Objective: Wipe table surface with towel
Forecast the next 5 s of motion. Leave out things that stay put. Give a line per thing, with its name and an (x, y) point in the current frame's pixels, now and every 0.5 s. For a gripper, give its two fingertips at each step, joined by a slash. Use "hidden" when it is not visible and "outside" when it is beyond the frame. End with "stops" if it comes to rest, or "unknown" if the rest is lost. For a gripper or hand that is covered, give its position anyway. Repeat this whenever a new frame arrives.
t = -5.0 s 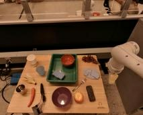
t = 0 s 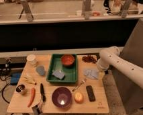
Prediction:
light blue towel: (92, 74) (91, 74) (91, 74) (90, 75) (90, 75) (89, 75) (89, 75) (88, 75) (88, 76) stops
robot's right gripper: (99, 80)/(94, 67) (98, 82)/(93, 69) (97, 82)/(93, 70) (98, 83)/(93, 71) (98, 84)/(93, 71) (98, 83)/(94, 73) (97, 81)/(95, 75) (97, 79)/(96, 77) (97, 79)/(96, 77) (94, 79)/(93, 77) (92, 78)/(91, 76)

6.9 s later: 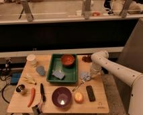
light blue towel: (86, 76) (86, 74) (88, 72) (92, 70) (92, 74) (93, 78) (88, 78) (85, 75) (85, 73) (92, 73) (94, 75)
robot's right gripper: (91, 77)/(90, 75) (92, 76)/(90, 74) (91, 72)/(91, 70) (97, 72)/(96, 70) (100, 75)/(99, 73) (99, 79)/(98, 77) (94, 79)/(92, 77) (89, 74)/(88, 72) (89, 73)/(88, 71) (98, 73)/(97, 71) (103, 77)/(101, 75)

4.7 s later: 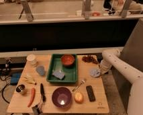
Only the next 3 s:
light blue towel: (95, 73) (93, 76) (90, 79) (87, 78) (87, 74) (90, 72) (92, 72)
robot's right gripper: (101, 74)/(100, 72) (102, 79)/(101, 77) (96, 80)/(95, 78) (92, 77)/(91, 75) (91, 73)/(90, 71) (95, 72)/(94, 70) (99, 77)/(98, 75)

